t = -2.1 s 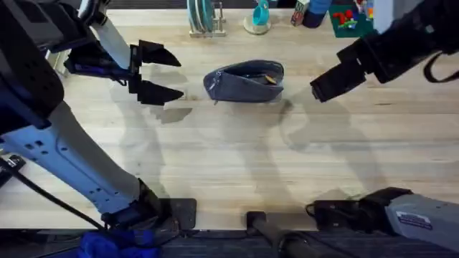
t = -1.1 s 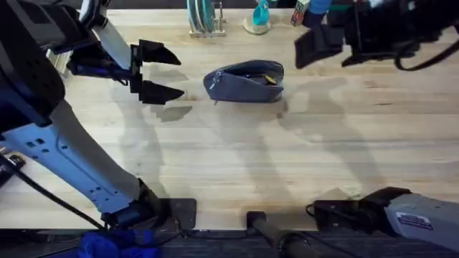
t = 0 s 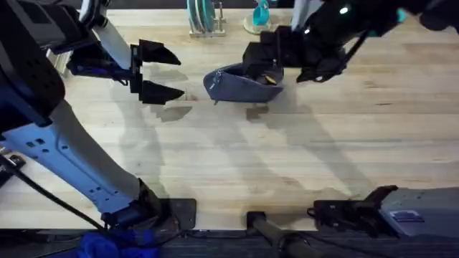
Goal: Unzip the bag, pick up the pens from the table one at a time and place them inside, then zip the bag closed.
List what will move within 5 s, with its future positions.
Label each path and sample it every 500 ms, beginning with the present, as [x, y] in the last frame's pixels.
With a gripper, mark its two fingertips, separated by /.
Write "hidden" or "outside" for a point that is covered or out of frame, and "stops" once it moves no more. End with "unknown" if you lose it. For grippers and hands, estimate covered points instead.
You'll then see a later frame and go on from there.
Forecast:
robot's right gripper: [258, 75]/[298, 77] [231, 75]/[270, 77] [214, 75]/[252, 79] [200, 80]/[237, 85] [196, 81]/[230, 86] [195, 78]/[229, 84] [199, 81]/[232, 85] [205, 80]/[231, 83] [211, 78]/[226, 80] [219, 78]/[220, 78] [219, 79]/[219, 79]

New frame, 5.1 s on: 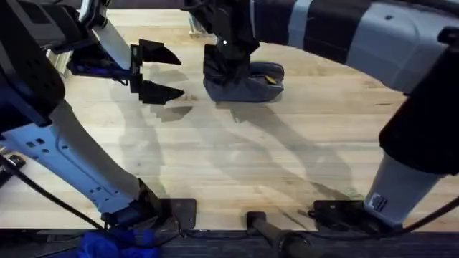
robot's left gripper: [180, 63]/[183, 88] [181, 63]/[183, 88] [182, 55]/[186, 80] [202, 56]/[203, 83] [220, 68]/[218, 89] [218, 77]/[218, 78] stops
robot's right gripper: [221, 82]/[221, 82] [222, 79]/[222, 79] [223, 80]/[223, 80] [223, 80]/[223, 80] [223, 80]/[223, 80] [223, 81]/[223, 81] [223, 81]/[223, 81] [225, 82]/[225, 82] [245, 83]/[245, 83] [255, 83]/[255, 83] [259, 81]/[259, 81]

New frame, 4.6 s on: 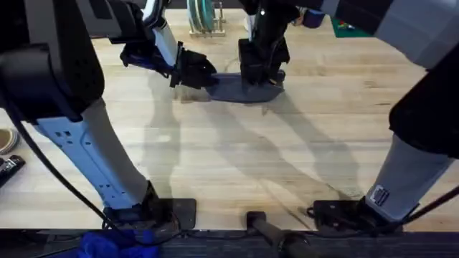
robot's left gripper: [218, 77]/[218, 77] [218, 77]/[218, 77] [220, 78]/[220, 78] [221, 78]/[221, 78] [221, 78]/[221, 78] [221, 78]/[221, 78] [221, 78]/[221, 78] [221, 78]/[221, 78] [221, 78]/[221, 78] [218, 65]/[217, 90] [207, 56]/[209, 77]
robot's right gripper: [256, 83]/[257, 83] [260, 79]/[260, 79] [281, 80]/[281, 80] [290, 82]/[290, 82] [300, 89]/[300, 89] [312, 96]/[312, 96] [319, 109]/[319, 109] [319, 107]/[319, 107] [311, 95]/[344, 101] [314, 94]/[348, 101] [320, 82]/[357, 90]

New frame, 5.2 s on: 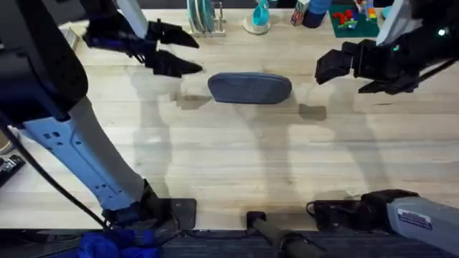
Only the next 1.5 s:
robot's left gripper: [199, 45]/[201, 63] [191, 34]/[194, 47] [181, 35]/[190, 47] [185, 55]/[199, 63]
robot's right gripper: [323, 80]/[360, 88] [326, 84]/[364, 90] [329, 73]/[369, 78] [332, 70]/[373, 72]

